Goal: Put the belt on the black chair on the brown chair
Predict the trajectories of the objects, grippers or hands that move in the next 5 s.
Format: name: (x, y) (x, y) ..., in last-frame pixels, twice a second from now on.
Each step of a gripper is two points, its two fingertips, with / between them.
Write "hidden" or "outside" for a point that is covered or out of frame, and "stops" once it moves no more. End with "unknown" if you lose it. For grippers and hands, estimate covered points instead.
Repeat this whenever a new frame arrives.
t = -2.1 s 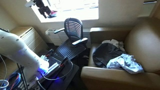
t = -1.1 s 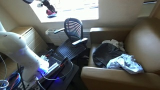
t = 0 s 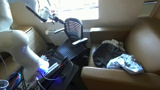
black robot gripper: (64, 24)/(66, 23) (68, 23)/(69, 22) (69, 20)/(71, 20) (70, 18)/(72, 18) (72, 15)/(73, 16) (71, 17)/(73, 18) (71, 20)/(73, 20) (71, 23)/(72, 23) (70, 23)/(72, 22) outside outside

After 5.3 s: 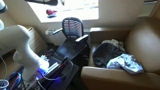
black robot gripper: outside outside (67, 21)/(68, 21) (65, 20)/(67, 20) (63, 22)/(65, 21) (66, 21)/(67, 20) (67, 21)/(68, 20) (67, 22)/(69, 21) (69, 23)/(70, 22) (72, 24)/(73, 22) (72, 25)/(73, 22)

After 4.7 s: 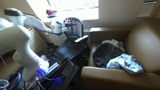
brown leather belt: (72, 26) (71, 26) (70, 26) (70, 25) (70, 25) (69, 26) stops
black robot gripper: (73, 24)/(74, 22) (71, 25)/(72, 22) (69, 25)/(70, 23) (69, 24)/(69, 22) (67, 14)/(67, 12) (65, 3)/(66, 2) (65, 4)/(65, 3) (65, 10)/(65, 9) (65, 15)/(65, 14) (65, 16)/(65, 14) (64, 15)/(64, 13)

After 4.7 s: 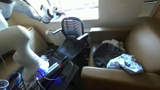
brown leather belt: (68, 26) (68, 26) (68, 26) (68, 26) (68, 26) (68, 26) (68, 26) (69, 26) (69, 26) (69, 25) (72, 13)
black robot gripper: (65, 15)/(65, 13) (64, 16)/(64, 14) (64, 17)/(64, 16) (65, 19)/(65, 17) (66, 19)/(66, 18) (67, 19)/(67, 18) (70, 21)/(70, 20) (69, 22)/(69, 21) (69, 22)/(69, 21) (69, 20)/(69, 19) (71, 2)/(71, 1)

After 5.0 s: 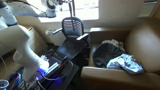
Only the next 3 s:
brown leather belt: (72, 13) (80, 12) (87, 11) (104, 15) (119, 17) (115, 14) (118, 17)

